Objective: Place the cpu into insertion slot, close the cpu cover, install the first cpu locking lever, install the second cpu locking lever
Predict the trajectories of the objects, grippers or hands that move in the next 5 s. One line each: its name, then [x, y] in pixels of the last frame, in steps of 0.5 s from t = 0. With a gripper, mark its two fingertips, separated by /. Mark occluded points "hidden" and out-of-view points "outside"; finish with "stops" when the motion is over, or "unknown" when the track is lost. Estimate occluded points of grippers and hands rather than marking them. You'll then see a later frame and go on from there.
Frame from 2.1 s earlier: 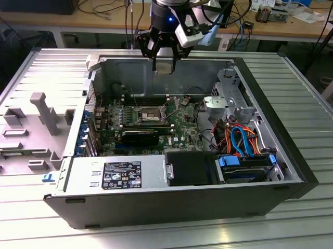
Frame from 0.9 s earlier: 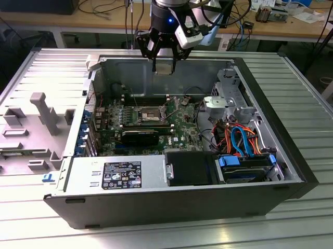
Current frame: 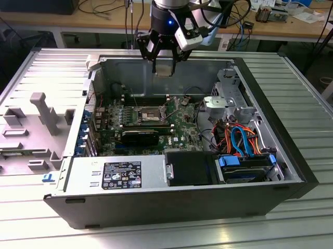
silver square CPU: [164, 71] [164, 71] [163, 72] [163, 72] [163, 73] [163, 74] [163, 74] [163, 75] [162, 76] stops
gripper: [171, 71]/[155, 71] [171, 72]/[155, 72] [171, 73]/[154, 72] [171, 73]/[154, 72] [171, 73]/[154, 73] [171, 73]/[154, 73] [171, 74]/[154, 74] [170, 75]/[154, 75] [170, 76]/[153, 76] stops

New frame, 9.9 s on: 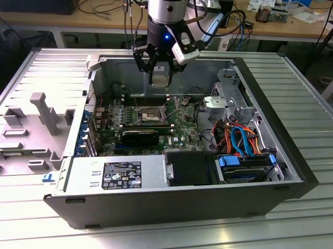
silver square CPU: [160, 81] [160, 82] [160, 82] [160, 82] [160, 83] [159, 84] [158, 85] [157, 86] [157, 88] stops
gripper: [168, 82]/[152, 82] [168, 82]/[152, 82] [168, 82]/[152, 82] [168, 83]/[152, 83] [168, 83]/[151, 83] [167, 84]/[151, 84] [166, 85]/[150, 85] [165, 86]/[149, 86] [165, 88]/[149, 88] stops

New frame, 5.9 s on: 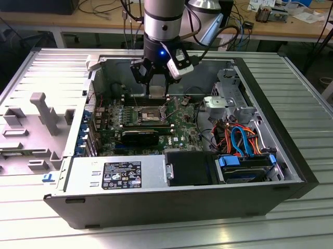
silver square CPU: [157, 92] [156, 93] [156, 95] [156, 96] [156, 98] [156, 99] [155, 101] stops
gripper: [165, 92]/[149, 92] [165, 93]/[149, 93] [164, 95]/[149, 95] [164, 96]/[148, 97] [163, 98]/[148, 98] [163, 100]/[148, 100] [163, 102]/[148, 102] stops

